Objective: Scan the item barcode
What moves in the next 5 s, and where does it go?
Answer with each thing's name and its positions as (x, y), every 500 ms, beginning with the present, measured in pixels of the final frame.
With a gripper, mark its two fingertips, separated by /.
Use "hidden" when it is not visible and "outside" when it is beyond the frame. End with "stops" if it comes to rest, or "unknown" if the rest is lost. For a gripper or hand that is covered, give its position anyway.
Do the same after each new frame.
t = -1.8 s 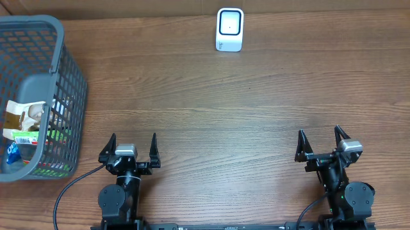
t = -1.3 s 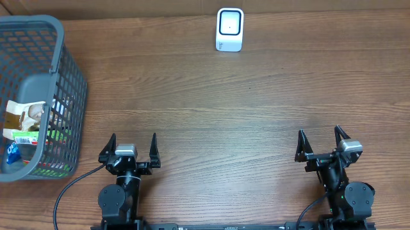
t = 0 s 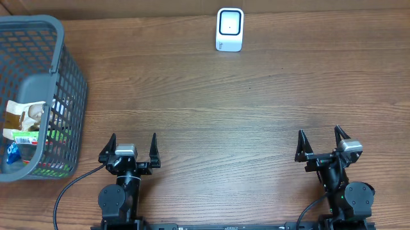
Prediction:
robot's left gripper: (116, 135)/(151, 135) (116, 135)/(151, 135) (115, 135)/(149, 134) (102, 130)/(140, 129) (76, 122)/(124, 120) (68, 73)/(117, 70) (111, 65)/(148, 62) (4, 88)/(37, 56) outside (6, 154)/(21, 120) (29, 165)/(43, 135)
robot's right gripper: (301, 130)/(335, 127) (301, 130)/(335, 127) (301, 129)/(335, 124) (318, 118)/(358, 114) (324, 84)/(368, 77) (320, 69)/(364, 58) (292, 87)/(322, 71) (286, 89)/(313, 76) (284, 85)/(309, 77) stops

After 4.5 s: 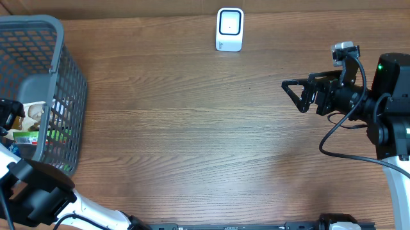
green snack bag: (40, 151) (40, 151) (38, 149) (15, 124) (29, 99) (111, 79) (162, 123) (178, 121) (182, 117) stops
beige and brown pouch: (35, 118) (35, 118) (35, 115) (38, 105) stops
blue Oreo pack: (28, 146) hidden hidden (33, 131) (33, 127) stops
robot's left gripper: (6, 154)/(21, 120) (29, 165)/(43, 135) (48, 155)/(48, 155) (2, 123)/(2, 123) outside (122, 74)/(122, 74) (149, 118)/(165, 113) (119, 67)/(154, 50) outside (0, 122)/(13, 97) (32, 121)/(42, 101)

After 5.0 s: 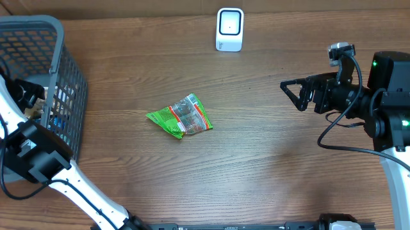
gray plastic basket: (38, 98) (37, 93) (35, 89) stops
beige and brown pouch: (37, 103) (30, 95) (22, 86) (8, 51) (71, 41) (165, 103) (181, 111) (176, 99) stops
light teal packet: (47, 144) (46, 141) (44, 137) (44, 137) (44, 137) (44, 137) (44, 137) (44, 137) (44, 137) (44, 137) hidden
robot's left gripper: (32, 121)/(42, 101) (58, 111)/(68, 98) (65, 108)/(65, 107) outside (107, 68)/(107, 68) (169, 133)/(170, 133) (157, 128)/(179, 122) (54, 74)/(86, 57) outside (16, 121)/(28, 101) (38, 127)/(50, 110)

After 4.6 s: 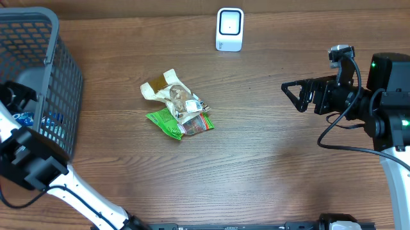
beige and brown pouch: (175, 96) (175, 96) (175, 96) (175, 96) (175, 96) (176, 95) (180, 90) (172, 87) stops
blue Oreo pack: (31, 119) hidden hidden hidden (23, 42) (109, 69) (154, 109) stops
robot's left gripper: (23, 122)/(36, 103) (39, 126)/(50, 110) (52, 124)/(57, 119) (36, 108)/(37, 106) (11, 59)/(12, 57) (152, 85)/(154, 84) (166, 123)/(182, 118) (147, 74)/(170, 66) (14, 81)/(35, 58) (4, 128)/(15, 105) (33, 148)/(44, 122)
robot's right gripper: (283, 87)/(308, 83) (283, 87)/(308, 83) (283, 87)/(308, 83) (283, 87)/(308, 83) (282, 88)/(307, 84) (282, 88)/(307, 84) (282, 88)/(307, 84) (282, 88)/(307, 84) (282, 88)/(307, 85) (279, 89)/(303, 88) (275, 91)/(298, 89)

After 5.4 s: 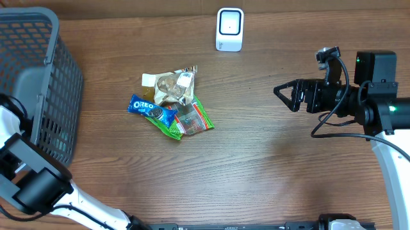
light teal packet: hidden hidden (18, 63) (186, 82) (213, 118) (224, 131) (224, 130) (224, 130) (219, 133) (231, 96) (232, 54)
robot's left gripper: (48, 155)/(58, 132) (53, 140)/(54, 138) (31, 85)/(32, 83) (176, 98)/(177, 98) (216, 130)/(224, 135) (178, 86)/(210, 86) (157, 71)/(188, 62) stops
robot's right gripper: (275, 91)/(298, 89) (275, 91)/(298, 89) (275, 91)/(298, 89) (277, 88)/(302, 86) (284, 86)/(313, 85) (271, 89)/(295, 91) (229, 117)/(251, 115) (224, 122)/(243, 129) (232, 125)/(232, 125) (233, 87)/(233, 87) (251, 47)/(251, 47)

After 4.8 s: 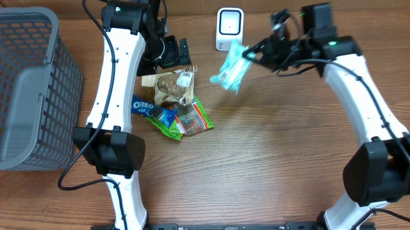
light teal packet: (233, 68) (231, 34) (229, 6) hidden (229, 5) (230, 5) (231, 6) (231, 11) (228, 15) (231, 9) (249, 5)
robot's right gripper: (244, 56)/(244, 56) (252, 30)/(252, 30) (240, 5)/(241, 5) outside (233, 6)/(233, 5) (229, 5)/(230, 5) (231, 4)/(231, 4) (230, 11)/(230, 11) (227, 17)/(227, 17) (230, 5)/(230, 5) (260, 9)/(260, 9)

